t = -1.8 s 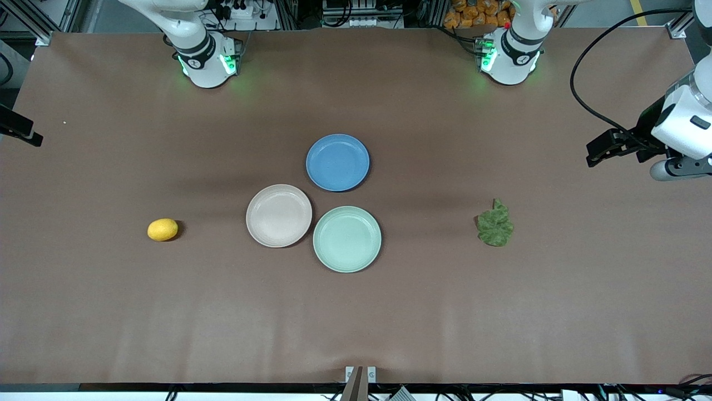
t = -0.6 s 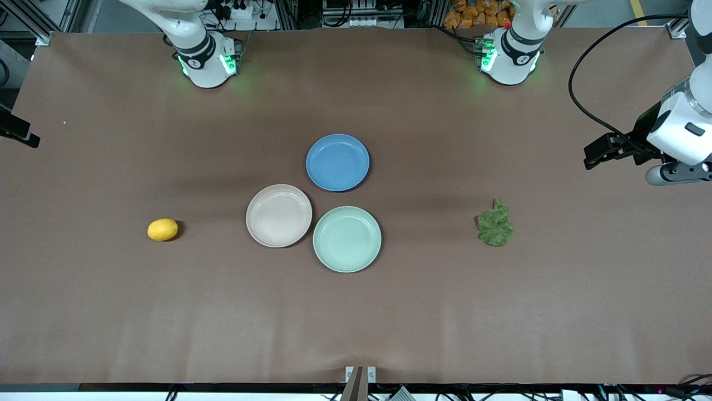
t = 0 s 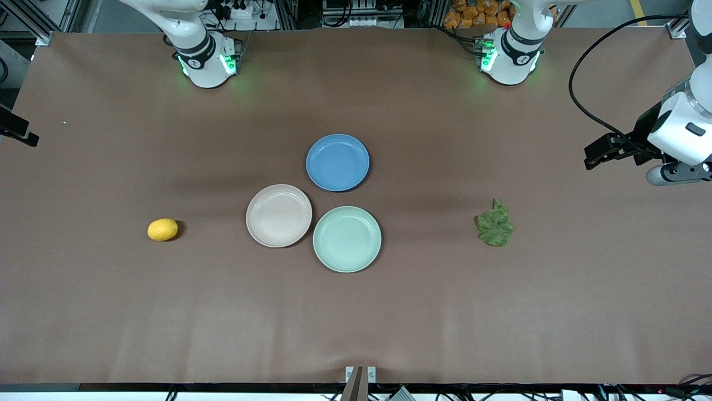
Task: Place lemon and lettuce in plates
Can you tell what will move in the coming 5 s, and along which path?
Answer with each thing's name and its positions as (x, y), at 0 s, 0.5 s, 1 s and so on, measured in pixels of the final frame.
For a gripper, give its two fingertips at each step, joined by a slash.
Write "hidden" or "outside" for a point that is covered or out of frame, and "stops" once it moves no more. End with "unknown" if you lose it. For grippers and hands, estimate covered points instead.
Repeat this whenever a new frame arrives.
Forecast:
robot's left gripper: (588, 166)/(634, 162) (588, 166)/(634, 162) (588, 166)/(634, 162) (588, 167)/(633, 162) (578, 181)/(621, 177) (566, 194)/(608, 190) (551, 210)/(591, 207) (523, 225)/(558, 222) (493, 234)/(524, 231) (481, 236)/(509, 233) (480, 232)/(507, 229)
robot's right gripper: outside/(36, 142) outside/(24, 133) outside/(37, 136) (23, 153)/(65, 152) (43, 168)/(82, 167) (67, 184)/(103, 184) (89, 194)/(122, 194) (113, 213)/(143, 213) (125, 227)/(155, 227) (136, 231)/(164, 231) (149, 230)/(176, 231)

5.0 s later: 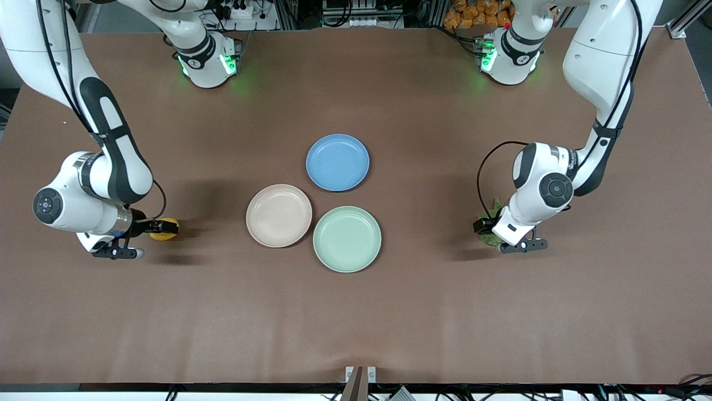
yellow lemon: (162, 229) (164, 229) (166, 229) (167, 228) (168, 229) (183, 229) (205, 228) (226, 225) (251, 221) (269, 220) (277, 220)
green lettuce leaf: (495, 224) (498, 224) (501, 224) (503, 224) (495, 225) (468, 222) (433, 214) (407, 210) (387, 215) (371, 226) (368, 232)
robot's left gripper: (480, 232)/(507, 229) (481, 233)/(506, 230) (494, 234)/(497, 234) (497, 236)/(498, 236) (493, 245)/(493, 245) (468, 241)/(468, 241) (429, 228)/(430, 228) (402, 219)/(402, 219) (381, 216)/(381, 216) (370, 235)/(370, 235) (368, 241)/(368, 241)
robot's right gripper: (149, 230)/(176, 231) (150, 229)/(177, 230) (154, 228)/(180, 229) (158, 226)/(182, 227) (159, 226)/(182, 227) (174, 228)/(198, 230) (193, 223)/(218, 229) (219, 217)/(243, 227) (249, 209)/(272, 222) (259, 209)/(279, 225) (271, 209)/(291, 225)

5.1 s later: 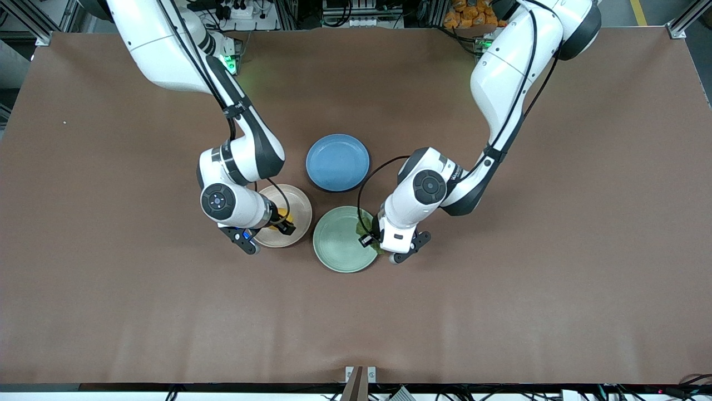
robot's left gripper: (367, 241)/(368, 241) (361, 244)/(371, 236) (360, 249)/(379, 236) (374, 248)/(395, 237) (397, 252)/(420, 242) (415, 253)/(443, 243) (455, 253)/(487, 247) (482, 240)/(516, 238) (515, 227)/(552, 227) (533, 215)/(571, 214) (548, 210)/(587, 208)
robot's right gripper: (271, 209)/(290, 225) (267, 209)/(289, 226) (250, 217)/(274, 233) (222, 224)/(248, 237) (204, 226)/(231, 236) (190, 228)/(216, 236) (167, 231)/(193, 238) (162, 231)/(189, 237) (159, 220)/(187, 227) (160, 208)/(188, 214) (155, 195)/(184, 200)

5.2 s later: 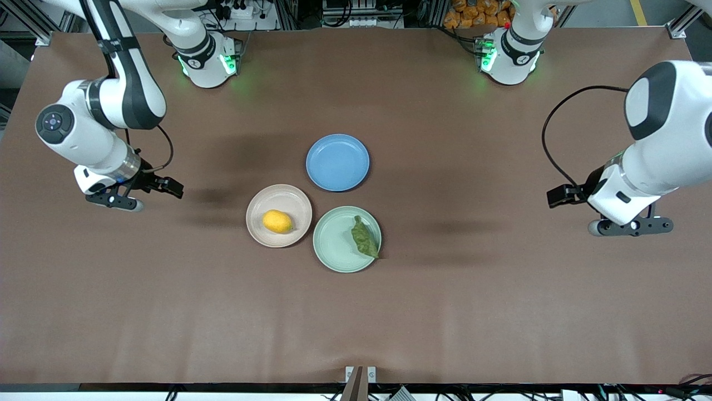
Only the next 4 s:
robot's left gripper: (552, 205)/(591, 203) (567, 183)/(609, 181) (579, 166)/(624, 164) (587, 153)/(634, 151) (593, 151)/(640, 149) stops
robot's right gripper: (151, 190)/(180, 195) (146, 183)/(175, 188) (120, 174)/(151, 179) (78, 153)/(114, 159) (19, 132)/(61, 140) outside/(30, 100) (9, 116)/(54, 123) (21, 132)/(65, 140) (26, 140)/(70, 148)

